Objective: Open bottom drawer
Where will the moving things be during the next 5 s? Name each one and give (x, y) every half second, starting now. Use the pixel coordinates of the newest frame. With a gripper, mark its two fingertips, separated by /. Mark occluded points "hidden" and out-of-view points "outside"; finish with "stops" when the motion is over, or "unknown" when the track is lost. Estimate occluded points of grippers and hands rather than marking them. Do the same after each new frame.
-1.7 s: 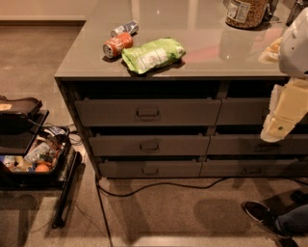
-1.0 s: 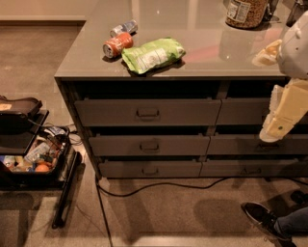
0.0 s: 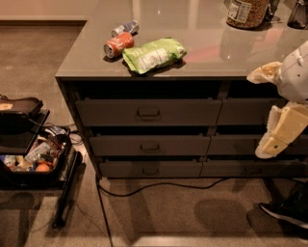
robot gripper with yellow fingers: (248, 78)/(260, 154) (240, 87)/(249, 164) (232, 99)/(237, 175) (224, 109)/(225, 184) (216, 115)/(218, 187) (215, 117)/(218, 189) (214, 120)/(217, 190) (207, 124)/(214, 193) (204, 126)/(213, 194) (202, 128)/(214, 195) (200, 131)/(214, 196)

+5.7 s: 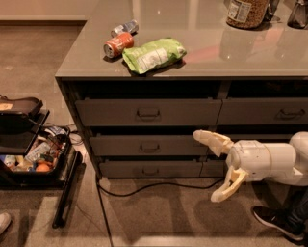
robot gripper with yellow fingers: (195, 135)/(214, 199) (170, 145)/(197, 212) (157, 156)/(189, 227) (157, 150)/(182, 219) (157, 145)/(175, 211) (157, 141)/(167, 205) (156, 146)/(159, 208) (158, 145)/(153, 204) (158, 145)/(150, 202) (153, 153)/(141, 211) (153, 155)/(139, 211)

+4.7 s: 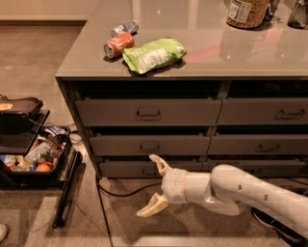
robot gripper with yellow fingers: (151, 156)/(138, 214) (154, 154)/(140, 210) (156, 152)/(140, 206) (155, 181)/(142, 237) (156, 185)/(139, 237) (154, 183)/(134, 232) (155, 182)/(134, 228) (155, 181)/(133, 226) (154, 179)/(132, 223) (151, 177)/(130, 220) (148, 176)/(128, 217)

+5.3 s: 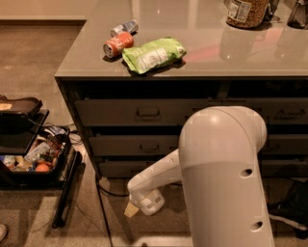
robot gripper with yellow fingers: (146, 175)/(127, 215) (156, 172)/(136, 209) (167, 170)/(146, 204) (174, 169)/(152, 201) (177, 169)/(156, 199) (180, 169)/(159, 198) (183, 169)/(163, 195) (178, 164)/(158, 189) (176, 163)/(155, 187) (172, 162)/(152, 186) (170, 161)/(150, 185)

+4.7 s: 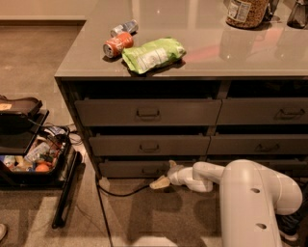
robot gripper with yellow fingers: (171, 162)/(151, 186) (169, 161)/(150, 185) (168, 161)/(149, 184) (166, 160)/(147, 183) (163, 159)/(144, 181) (161, 158)/(141, 179) (160, 159)/(141, 180) (158, 160)/(142, 178) (155, 163)/(145, 173) (152, 165)/(147, 170) (151, 167)/(146, 172)

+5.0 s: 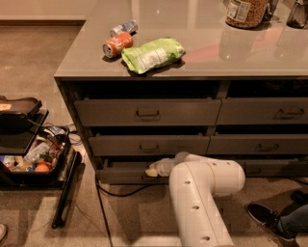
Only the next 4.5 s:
robot gripper with yellow fingers: (151, 167)/(146, 172) (150, 168)/(147, 171) (150, 168)/(148, 170) (153, 168)/(147, 174) (162, 165)/(144, 186) (161, 163)/(143, 184) (160, 163)/(143, 182) (158, 164)/(143, 181) (153, 167)/(144, 179) (150, 169)/(144, 178)

